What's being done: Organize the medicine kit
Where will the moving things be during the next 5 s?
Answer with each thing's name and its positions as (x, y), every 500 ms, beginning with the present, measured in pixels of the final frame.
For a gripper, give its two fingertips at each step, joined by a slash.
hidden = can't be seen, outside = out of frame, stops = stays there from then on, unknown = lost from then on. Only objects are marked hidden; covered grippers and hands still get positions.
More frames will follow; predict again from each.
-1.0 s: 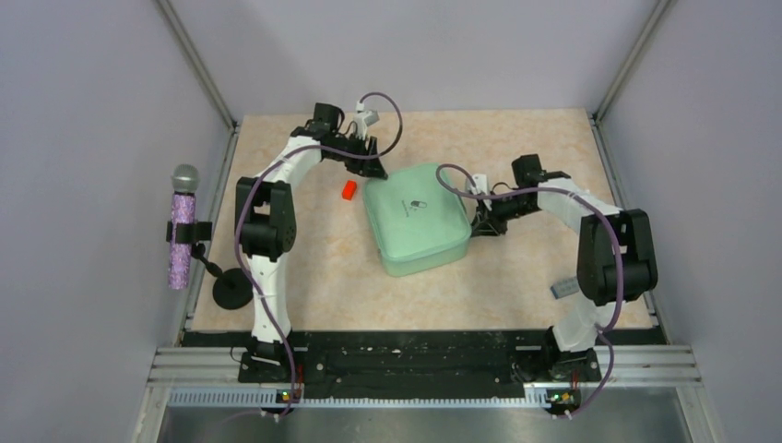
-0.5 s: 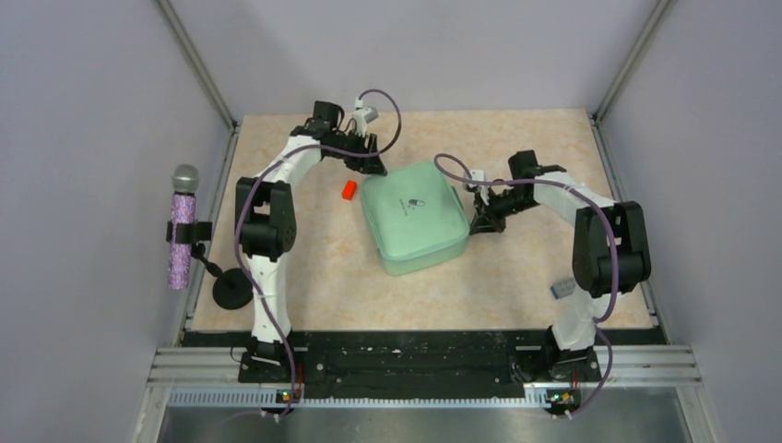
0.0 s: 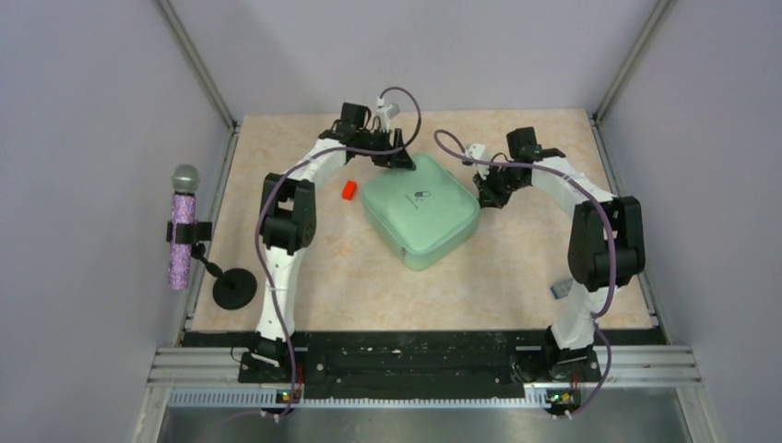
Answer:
mint green medicine case: (419, 210) (420, 212) (410, 218) (406, 219) (408, 219) (413, 223) (423, 233) (423, 232) (419, 228) (409, 215) (414, 213)
robot's left gripper: (405, 165)/(415, 166) (389, 173)/(389, 173) (375, 180)/(375, 180) (366, 177)/(376, 173) (396, 135)/(405, 137) (419, 178)/(421, 181) (408, 183)/(415, 184) (427, 186)/(428, 186) (414, 177)/(414, 177) (399, 168)/(399, 168) (403, 165)/(406, 164)
robot's right gripper: (478, 205)/(479, 205) (476, 187)/(476, 187) (480, 204)/(480, 204) (465, 230)/(466, 229) (471, 223)/(471, 223) (473, 205)/(473, 205) (466, 191)/(466, 190) (467, 191)/(467, 191) (477, 208)/(477, 207) (475, 224)/(475, 224) (475, 233)/(478, 226)

